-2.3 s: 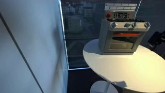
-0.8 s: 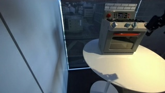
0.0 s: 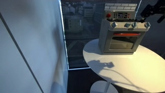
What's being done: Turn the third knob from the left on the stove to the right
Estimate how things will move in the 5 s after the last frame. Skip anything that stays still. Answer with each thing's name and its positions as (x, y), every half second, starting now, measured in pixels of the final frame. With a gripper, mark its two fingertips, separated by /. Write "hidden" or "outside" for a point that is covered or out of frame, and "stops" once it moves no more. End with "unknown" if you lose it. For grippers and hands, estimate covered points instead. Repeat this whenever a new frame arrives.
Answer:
gripper: (158, 23)/(142, 22) (156, 21)/(141, 19) (156, 20)/(141, 19) (156, 21)/(142, 19) (156, 22)/(142, 20) (155, 21)/(142, 20) (155, 21)/(142, 20) (152, 23)/(140, 21) (148, 23)/(136, 22) (146, 23)/(134, 22) (144, 24)/(133, 23)

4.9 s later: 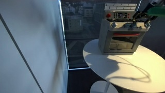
gripper: (144, 24)/(133, 23) (144, 24)/(134, 23) (141, 24)/(134, 23) (139, 24)/(134, 23) (136, 23)/(134, 23) (136, 23)/(135, 23) (136, 23)/(135, 23) (136, 23)/(135, 23) (137, 23)/(135, 23) (137, 24)/(136, 23) (140, 24)/(136, 21)

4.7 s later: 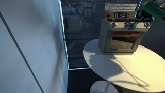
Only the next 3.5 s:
gripper: (137, 24)/(136, 23) (142, 24)/(137, 20) (147, 26)/(137, 20) (154, 26)/(142, 21) (163, 27)/(148, 24) outside/(153, 26) outside/(161, 27) outside/(164, 27)

